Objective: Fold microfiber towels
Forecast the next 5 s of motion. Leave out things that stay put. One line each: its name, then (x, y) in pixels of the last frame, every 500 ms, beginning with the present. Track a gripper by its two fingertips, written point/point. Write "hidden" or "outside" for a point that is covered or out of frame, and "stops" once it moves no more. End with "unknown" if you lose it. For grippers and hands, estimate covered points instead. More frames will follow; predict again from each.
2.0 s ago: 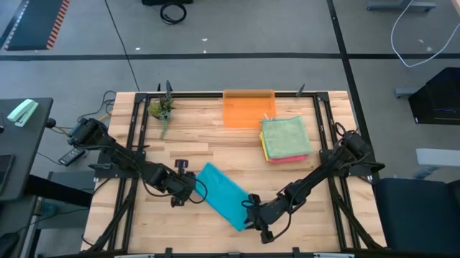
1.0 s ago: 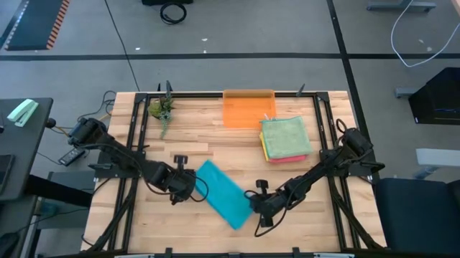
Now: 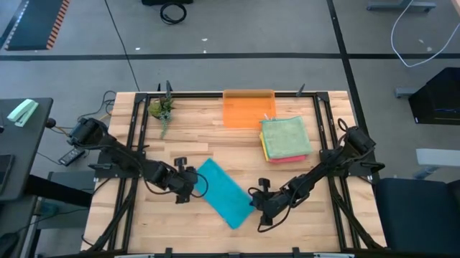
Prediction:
teal microfiber towel: (223, 193) (226, 193) (233, 197) (242, 204) (250, 204) (245, 201) (232, 194) (228, 197) stops
robot's left gripper: (195, 180)/(195, 180) (195, 183)/(195, 184) (204, 199)/(204, 199) (219, 220)/(219, 221) (226, 195)/(226, 195) (219, 200)/(219, 200) (209, 219)/(209, 219) (222, 206)/(222, 206) (219, 183)/(219, 183) (214, 187)/(214, 188) (219, 205)/(218, 208)
robot's right gripper: (250, 205)/(250, 204) (255, 197)/(255, 197) (246, 212)/(246, 211) (265, 217)/(265, 217) (272, 210)/(272, 210) (267, 197)/(267, 197) (244, 168)/(244, 167) (241, 199)/(241, 199) (235, 222)/(235, 222) (247, 212)/(247, 211) (249, 222)/(249, 221)

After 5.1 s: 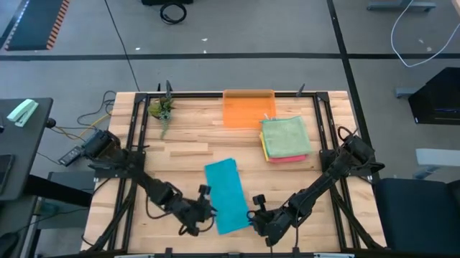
teal microfiber towel: (228, 196) (228, 196) (228, 196) (228, 196) (230, 197) (229, 200) (229, 184) (230, 173) (231, 168) (231, 165) (233, 160)
robot's left gripper: (218, 209)/(217, 212) (223, 230)/(218, 238) (224, 230)/(219, 238) (224, 227)/(222, 231) (223, 227)/(223, 228) (222, 233)/(222, 233) (216, 180)/(216, 180) (219, 163)/(219, 163) (221, 159)/(221, 160) (221, 155)/(221, 155) (223, 149)/(224, 150)
robot's right gripper: (249, 223)/(249, 221) (249, 231)/(246, 221) (248, 231)/(246, 221) (249, 230)/(247, 221) (249, 224)/(249, 222) (242, 223)/(242, 221) (237, 177)/(238, 175) (242, 166)/(243, 164) (242, 165)/(243, 164) (242, 161)/(243, 159) (245, 159)/(245, 157)

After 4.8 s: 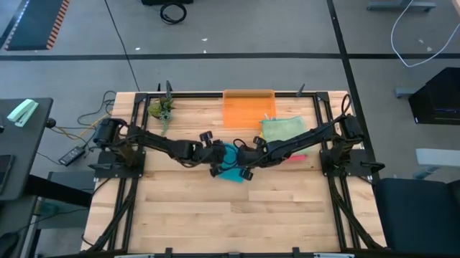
teal microfiber towel: (232, 163) (235, 157) (238, 153) (240, 152) (242, 150) (244, 149) (244, 149) (243, 149) (242, 148) (239, 156) (235, 163)
robot's left gripper: (221, 151)/(222, 151) (227, 144)/(227, 144) (226, 138)/(228, 144) (220, 142)/(221, 145) (223, 150)/(223, 151) (230, 156)/(230, 157) (230, 162)/(230, 162) (230, 162)/(230, 162) (229, 165)/(229, 165) (227, 182)/(227, 182) (219, 186)/(219, 188)
robot's right gripper: (244, 159)/(244, 158) (247, 154)/(248, 152) (250, 150)/(251, 148) (251, 148)/(252, 147) (255, 146)/(256, 144) (257, 144)/(258, 143) (256, 139)/(257, 138) (252, 135)/(253, 134) (251, 135)/(252, 134) (247, 147)/(247, 146) (241, 154)/(242, 153)

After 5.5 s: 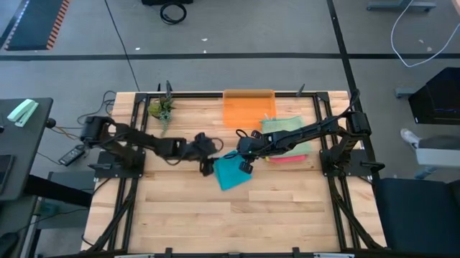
robot's left gripper: (217, 154)/(219, 161) (220, 157)/(221, 164) (219, 158)/(220, 160) (218, 158)/(219, 162) (220, 161)/(220, 161) (216, 166)/(216, 167) (213, 165)/(214, 166) (211, 168)/(211, 168) (210, 170)/(210, 171) (210, 173)/(210, 173) (208, 177)/(208, 178)
robot's right gripper: (240, 155)/(241, 153) (240, 154)/(241, 153) (240, 154)/(241, 153) (240, 154)/(241, 153) (240, 154)/(241, 153) (237, 154)/(237, 152) (237, 152)/(237, 151) (236, 154)/(237, 149) (238, 175)/(240, 169) (242, 170)/(242, 170) (243, 174)/(243, 173)

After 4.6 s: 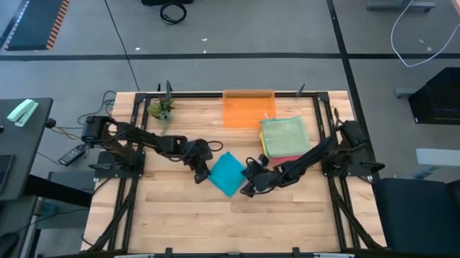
robot's left gripper: (210, 174)/(210, 174) (207, 179)/(208, 180) (215, 169)/(215, 174) (226, 167)/(226, 168) (226, 167)/(226, 168) (224, 161)/(226, 167) (218, 165)/(223, 172) (218, 166)/(223, 173) (219, 166)/(224, 174) (222, 170)/(225, 174) (228, 172)/(228, 173)
robot's right gripper: (241, 172)/(242, 172) (243, 174)/(243, 174) (233, 191)/(233, 191) (227, 196)/(227, 195) (233, 201)/(233, 201) (241, 192)/(242, 191) (250, 186)/(256, 182) (246, 187)/(254, 184) (241, 186)/(249, 182) (242, 183)/(248, 180) (248, 180)/(248, 180)

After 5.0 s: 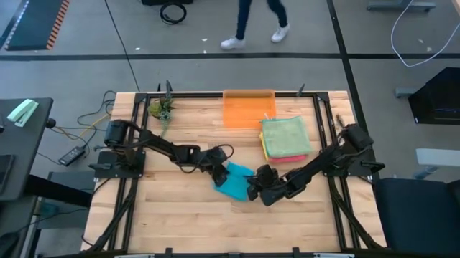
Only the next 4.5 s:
teal microfiber towel: (234, 181) (258, 169) (285, 137) stops
robot's left gripper: (228, 172)/(228, 173) (248, 166)/(248, 166) (274, 137)/(274, 138) (275, 132)/(276, 132) (271, 129)/(276, 134) (266, 134)/(268, 141) (266, 143)/(267, 151) (253, 132)/(254, 135) stops
robot's right gripper: (248, 180)/(248, 180) (268, 166)/(268, 166) (301, 133)/(301, 132) (301, 129)/(302, 128) (300, 128)/(304, 124) (298, 149)/(304, 142) (295, 154)/(298, 146) (280, 159)/(281, 151) (278, 153)/(280, 146) (279, 153)/(280, 146)

